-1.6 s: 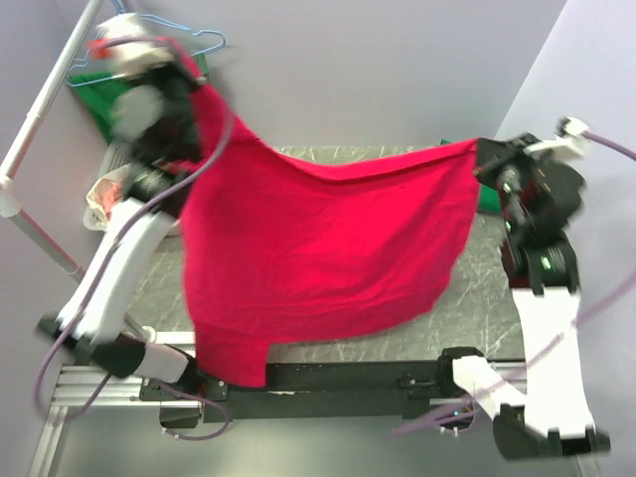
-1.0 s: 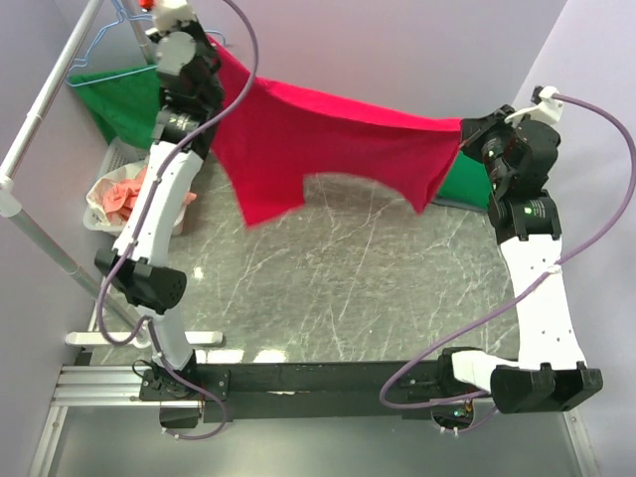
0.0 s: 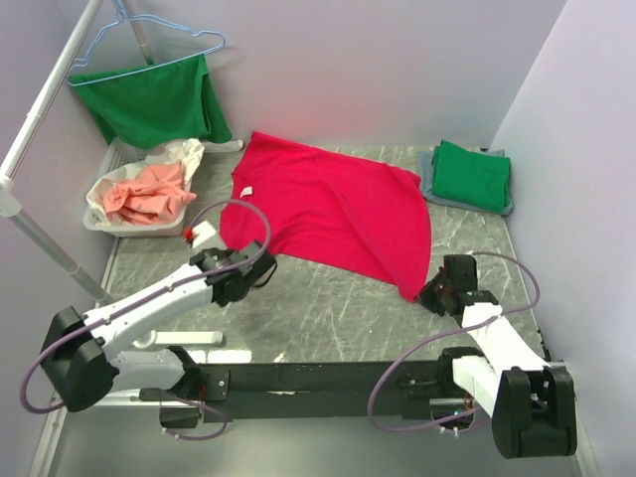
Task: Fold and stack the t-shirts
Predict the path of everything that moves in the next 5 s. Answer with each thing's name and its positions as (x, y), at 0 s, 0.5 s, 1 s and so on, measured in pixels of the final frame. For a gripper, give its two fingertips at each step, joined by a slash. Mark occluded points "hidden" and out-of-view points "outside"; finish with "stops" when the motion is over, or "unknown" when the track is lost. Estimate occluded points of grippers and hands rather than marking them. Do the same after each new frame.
red t-shirt: (329, 212) (325, 222) (321, 231) (319, 233) (318, 234) (318, 234) (315, 237) stops
robot's left gripper: (223, 277)/(223, 277) (198, 297)/(198, 297) (193, 290)/(193, 290) (191, 285)/(191, 285) (192, 286)/(192, 286) (195, 289)/(195, 289) (191, 297)/(205, 279) (207, 272)/(220, 261) (226, 268)/(235, 262) (224, 291)/(232, 287) (222, 297)/(230, 292)
robot's right gripper: (416, 297)/(416, 297) (433, 295)/(433, 295) (444, 298)/(444, 298) (436, 308)/(436, 308) (444, 285)/(449, 297) (397, 269)/(408, 276) (351, 258)/(363, 261) (301, 274)/(313, 272) (326, 274)/(338, 274) (357, 278)/(370, 279) (355, 280)/(366, 282)

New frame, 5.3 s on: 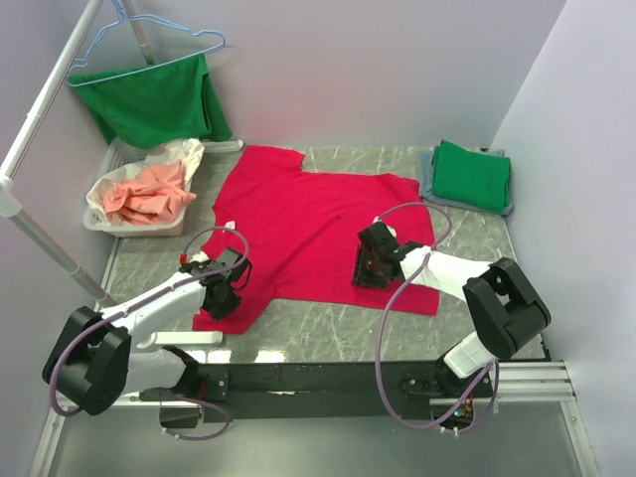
robot's left gripper: (222, 314)/(229, 310) (221, 326)/(225, 323) (220, 312)/(224, 309) (232, 279)/(237, 276) (224, 277)/(230, 273) (223, 272)/(228, 269) (222, 273)/(228, 270) (224, 271)/(229, 268) (224, 270)/(230, 267) (221, 280)/(227, 277) (221, 281)/(226, 277)
robot's right gripper: (353, 284)/(364, 286) (351, 288)/(361, 291) (362, 298)/(372, 302) (369, 284)/(384, 287) (372, 293)/(386, 296) (368, 297)/(380, 300) (359, 300)/(372, 305) (381, 275)/(401, 278) (394, 268)/(413, 272) (387, 270)/(405, 274) (399, 265)/(416, 271)

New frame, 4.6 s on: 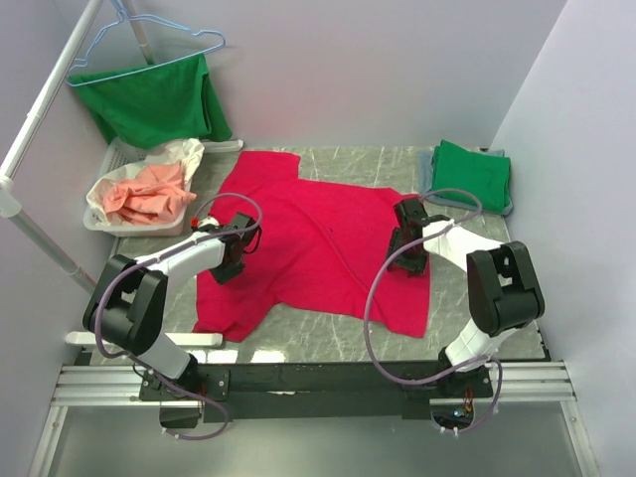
robot's left gripper: (221, 281)/(226, 277) (221, 281)/(226, 277) (218, 289)/(223, 286) (228, 264)/(234, 260) (230, 269)/(236, 266) (224, 280)/(230, 276) (219, 291)/(224, 287) (228, 220)/(239, 214) (217, 190)/(226, 185) (214, 168)/(228, 161) (220, 175)/(233, 169)
robot's right gripper: (390, 269)/(407, 274) (404, 265)/(420, 271) (407, 261)/(424, 268) (385, 248)/(403, 253) (363, 276)/(381, 279) (357, 284)/(375, 286) (355, 288)/(373, 291) (368, 236)/(387, 242) (386, 216)/(403, 223) (385, 207)/(402, 214) (384, 205)/(400, 212)

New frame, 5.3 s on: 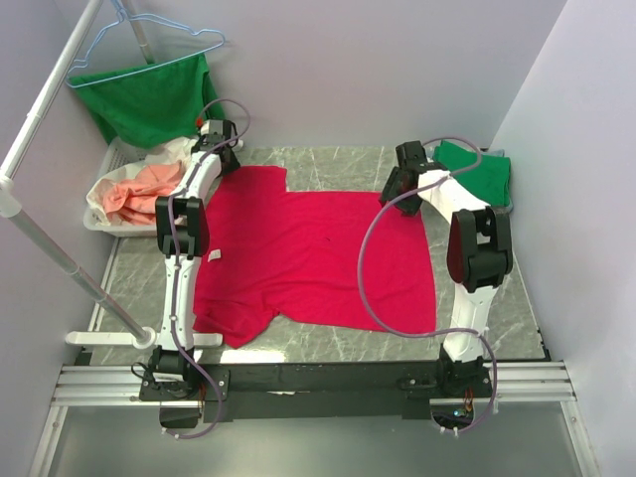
red t-shirt: (303, 260) (303, 260) (303, 260) (303, 260) (305, 253) (308, 243) (311, 233) (310, 240) (310, 248) (309, 254) (309, 257)
robot's left gripper: (224, 174)/(232, 171) (228, 173)/(228, 173) (228, 173)/(228, 173) (227, 173)/(227, 173) (225, 159)/(225, 159) (224, 144)/(224, 144) (217, 129)/(217, 129) (221, 158)/(221, 158) (213, 168)/(213, 168) (209, 186)/(209, 186) (210, 215)/(210, 215)
robot's right gripper: (385, 206)/(402, 214) (396, 206)/(412, 215) (403, 193)/(421, 203) (409, 201)/(415, 204) (416, 202)/(416, 202) (427, 187)/(427, 187) (428, 177)/(428, 177) (428, 192)/(428, 192) (429, 200)/(429, 200) (427, 214)/(427, 214) (424, 235)/(430, 239)

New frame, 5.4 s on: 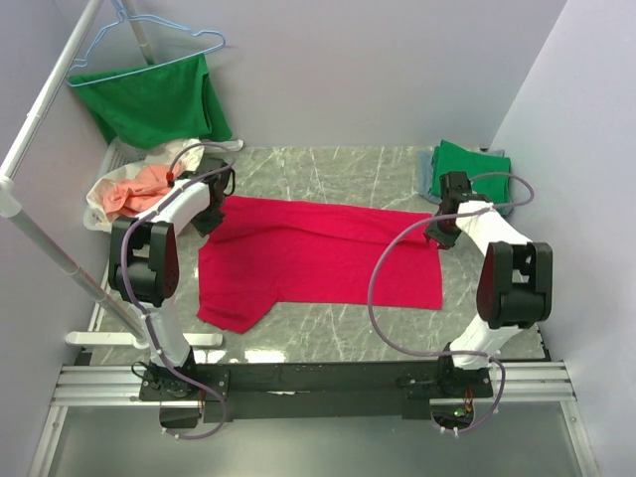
robot's left gripper: (203, 236)/(206, 233) (203, 237)/(207, 234) (205, 234)/(208, 231) (205, 234)/(208, 231) (214, 225)/(217, 223) (219, 226)/(224, 223) (211, 227)/(217, 224) (215, 224)/(215, 224) (214, 214)/(214, 214) (221, 244)/(221, 244) (216, 263)/(219, 260)
robot's right gripper: (431, 241)/(438, 246) (422, 241)/(429, 245) (416, 251)/(422, 254) (424, 257)/(424, 257) (431, 252)/(435, 254) (425, 232)/(429, 234) (422, 232)/(426, 234) (422, 233)/(426, 234) (418, 233)/(422, 234) (406, 234)/(409, 236) (370, 223)/(374, 224)

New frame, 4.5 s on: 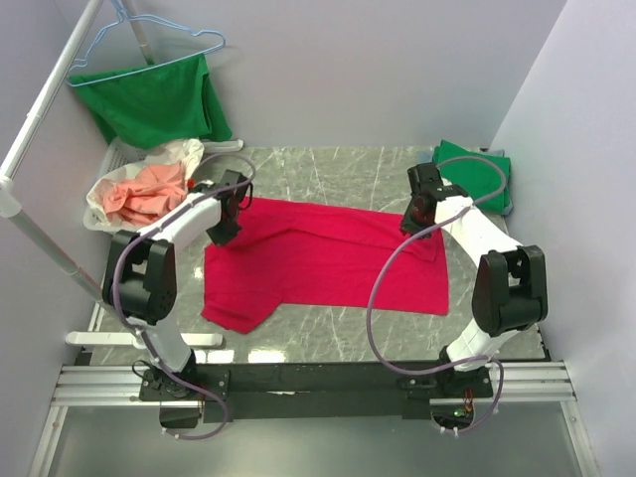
robot's left gripper: (221, 244)/(221, 244) (216, 263)/(219, 260) (239, 228)/(242, 227) (255, 228)/(258, 226) (259, 219)/(263, 217) (262, 221)/(266, 219) (264, 229)/(270, 227) (265, 226)/(265, 226) (262, 235)/(262, 235) (264, 246)/(264, 246) (271, 266)/(271, 266)
robot's right gripper: (406, 234)/(409, 236) (370, 223)/(374, 224) (367, 225)/(371, 226) (370, 232)/(374, 233) (370, 233)/(374, 234) (371, 233)/(374, 234) (371, 237)/(375, 238) (371, 237)/(375, 238) (372, 240)/(376, 241) stops

